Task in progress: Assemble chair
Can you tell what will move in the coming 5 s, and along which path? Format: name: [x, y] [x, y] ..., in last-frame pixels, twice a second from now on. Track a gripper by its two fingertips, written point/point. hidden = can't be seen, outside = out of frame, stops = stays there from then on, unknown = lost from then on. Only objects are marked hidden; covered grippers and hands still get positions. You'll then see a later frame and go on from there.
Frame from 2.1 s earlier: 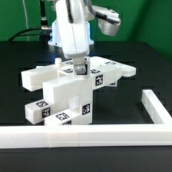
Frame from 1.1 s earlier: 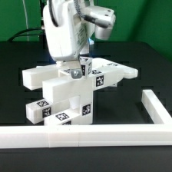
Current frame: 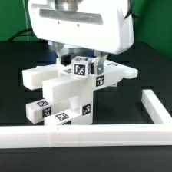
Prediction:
white chair assembly: [79, 87] [79, 87] [79, 87] [79, 87] [80, 87] [83, 88] stops
gripper: [67, 65]/[95, 72] [64, 67]/[98, 71] [72, 68]/[88, 70] [74, 68]/[87, 71] [77, 67]/[84, 72] [82, 67]/[83, 73] [84, 65]/[82, 76] [77, 64]/[88, 75] [67, 64]/[93, 73] [66, 66]/[101, 70] [73, 68]/[96, 69]

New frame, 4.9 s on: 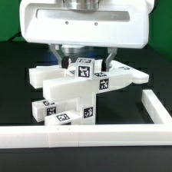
white chair assembly: [84, 89] [83, 89] [84, 89] [87, 89] [92, 90] [94, 91] [94, 92] [94, 92] [94, 92] [94, 92] [91, 92]
white cube nut with tags: [85, 69] [83, 69] [83, 69] [85, 70] [87, 72] [87, 73] [87, 73] [87, 73] [87, 73] [87, 73] [82, 73]
gripper: [69, 67]/[100, 70] [76, 68]/[93, 69] [75, 68]/[87, 71] [78, 67]/[85, 72] [82, 68]/[83, 73] [82, 67]/[83, 75] [78, 64]/[91, 77] [69, 66]/[97, 75] [65, 67]/[101, 72] [64, 70]/[102, 70] [72, 70]/[89, 70]

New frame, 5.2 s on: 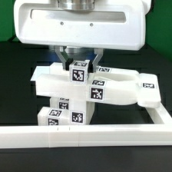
white cube nut with tags: [79, 73] [77, 73] [75, 72] stops
gripper: [72, 70]/[89, 71] [72, 69]/[86, 72] [70, 61]/[100, 68] [76, 49]/[107, 54] [94, 40]/[125, 42] [105, 41]/[135, 43] [111, 54]/[138, 58] [108, 59]/[135, 63] [102, 71]/[127, 75] [102, 72]/[126, 75] [103, 76]/[127, 79]

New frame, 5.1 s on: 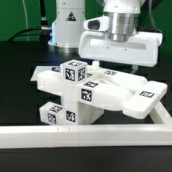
white cube nut with tags: hidden hidden hidden [108, 58] [105, 49] [100, 44] [96, 45] [93, 49] [94, 54] [94, 56] [94, 56]
gripper: [103, 76]/[127, 80] [109, 78]/[120, 79] [105, 75]/[116, 76] [100, 51]/[113, 52] [101, 51]/[114, 52] [92, 42]/[106, 42] [86, 43]/[101, 44] [84, 46]/[99, 46] [86, 53]/[102, 54] stops

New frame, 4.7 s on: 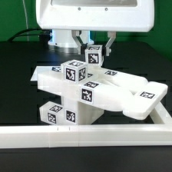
white chair assembly: [91, 92] [91, 92] [90, 91] [90, 91] [89, 92] stops
white cube nut with tags: [76, 72] [74, 71] [75, 71] [74, 71] [73, 71] [73, 71] [72, 71] [72, 71] [71, 71] [69, 70] [69, 70]
white cube nut with tags: [94, 56] [95, 56] [94, 57] [94, 58] [93, 59] [92, 59] [93, 59] [94, 59] [96, 59] [98, 59] [98, 59]
gripper: [87, 54]/[102, 55] [87, 54]/[102, 55] [85, 54]/[100, 55] [87, 57]/[102, 57] [85, 57]/[101, 58] [86, 57]/[101, 58] [86, 57]/[100, 58] [88, 56]/[100, 59] [91, 56]/[99, 59] [94, 55]/[100, 59] [89, 53]/[110, 60]

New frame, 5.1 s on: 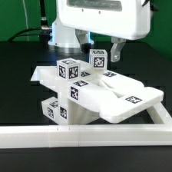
gripper: [88, 53]/[111, 60] [85, 54]/[117, 58] [83, 57]/[117, 57] [85, 58]/[113, 57] [92, 58]/[106, 57] [92, 57]/[107, 57] [92, 57]/[106, 58] [94, 57]/[106, 59] [97, 57]/[105, 60] [94, 56]/[109, 62] [89, 56]/[115, 62]

